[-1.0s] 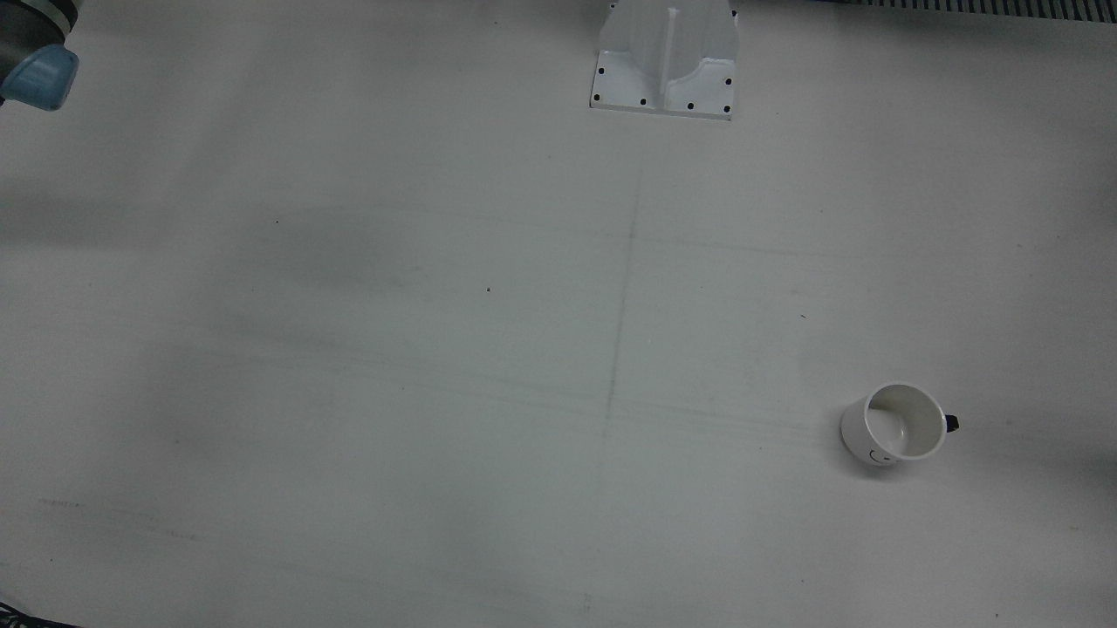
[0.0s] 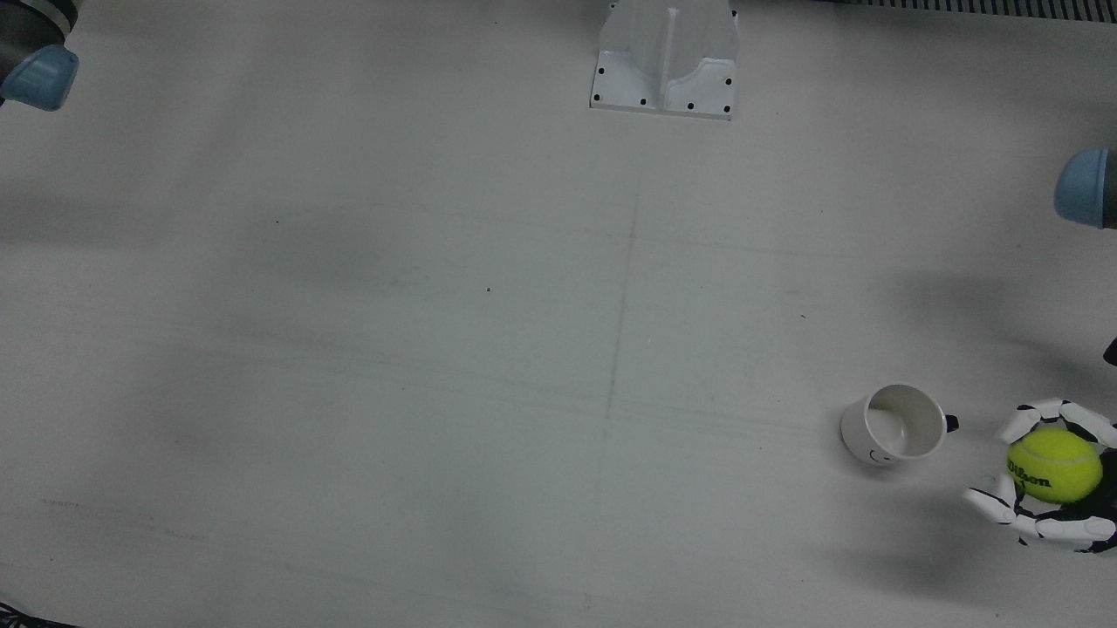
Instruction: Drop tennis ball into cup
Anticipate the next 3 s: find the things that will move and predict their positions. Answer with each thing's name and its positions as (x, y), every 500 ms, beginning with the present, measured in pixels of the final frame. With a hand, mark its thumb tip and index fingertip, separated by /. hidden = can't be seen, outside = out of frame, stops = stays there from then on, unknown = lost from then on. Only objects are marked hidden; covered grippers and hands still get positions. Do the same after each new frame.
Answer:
yellow-green tennis ball: (1054, 466) (1005, 433) (951, 420) (892, 427) stops
five-fingered robot hand: (1004, 438)/(1005, 478) (963, 408)/(959, 468) (933, 384)/(929, 487) (914, 368)/(916, 536) outside outside outside

